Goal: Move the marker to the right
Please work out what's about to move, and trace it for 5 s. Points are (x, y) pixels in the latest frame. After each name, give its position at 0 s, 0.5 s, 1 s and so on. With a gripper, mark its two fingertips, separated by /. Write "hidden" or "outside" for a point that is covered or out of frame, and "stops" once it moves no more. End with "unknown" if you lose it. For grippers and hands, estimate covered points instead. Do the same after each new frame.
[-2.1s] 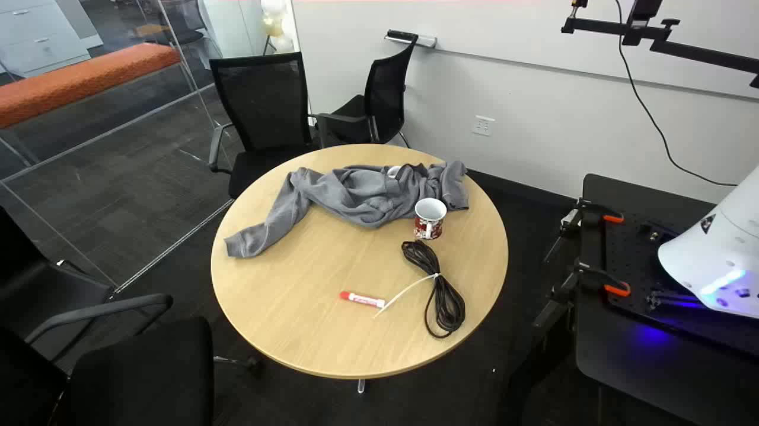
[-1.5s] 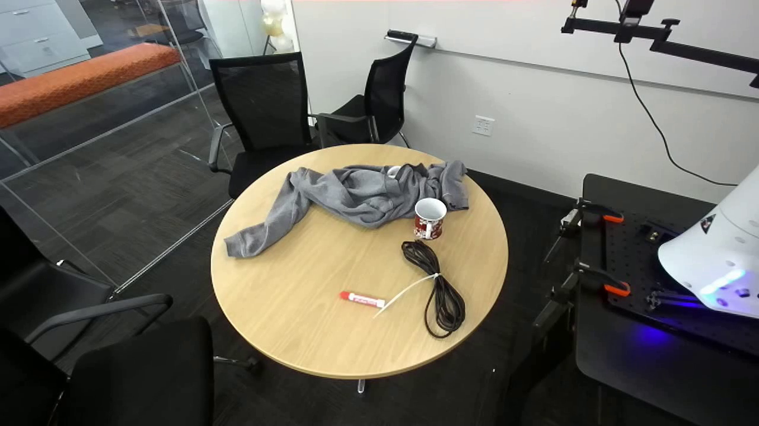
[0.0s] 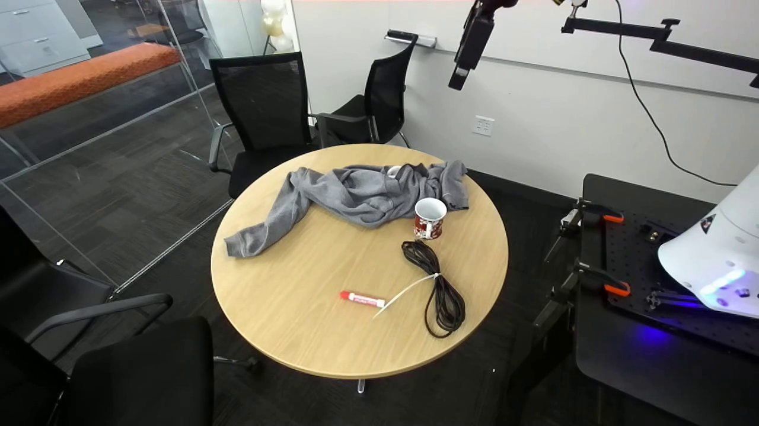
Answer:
gripper: (458, 62)/(453, 86) (431, 110)/(428, 136) (428, 109)/(425, 135) (424, 129)/(420, 155) (400, 180)/(394, 207) (377, 210)/(368, 238) (364, 236)/(354, 265) (363, 258)/(352, 288) (366, 268)/(356, 298) (370, 269)/(360, 298) (376, 273)/(366, 302)

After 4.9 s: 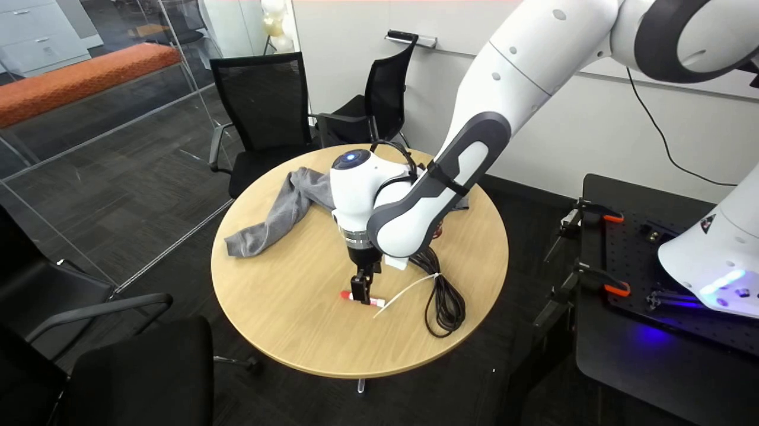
white marker with red cap: (363, 299) (363, 299) (363, 299) (363, 299) (362, 299) (361, 298) (357, 291) (358, 273) (365, 265) (368, 258) (370, 245)
gripper: (376, 272)/(366, 301) (373, 279)/(363, 307) (370, 280)/(360, 308) (366, 282)/(356, 307) (364, 288)/(358, 306) (361, 295)/(359, 300) (357, 288)/(355, 294) (357, 269)/(356, 275) (363, 264)/(363, 270) (367, 256)/(366, 262) (368, 242)/(368, 247)

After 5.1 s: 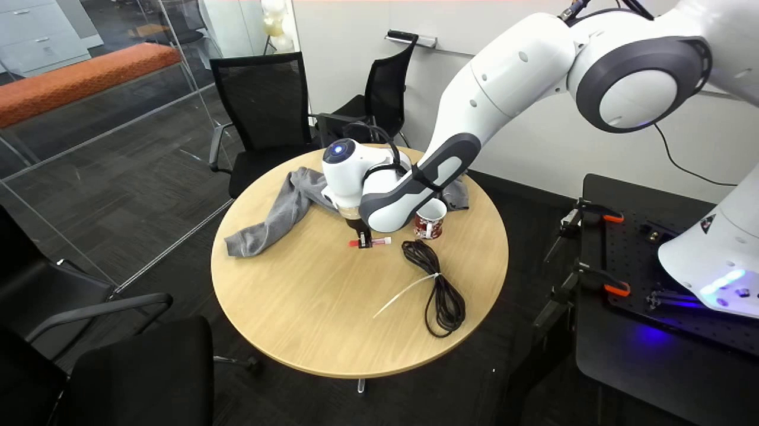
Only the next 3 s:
gripper: (368, 240)/(368, 246) (370, 243)/(372, 248) (370, 248)/(372, 252) (370, 248)/(374, 256) (368, 241)/(377, 260) (359, 235)/(370, 257) (364, 223)/(376, 248)

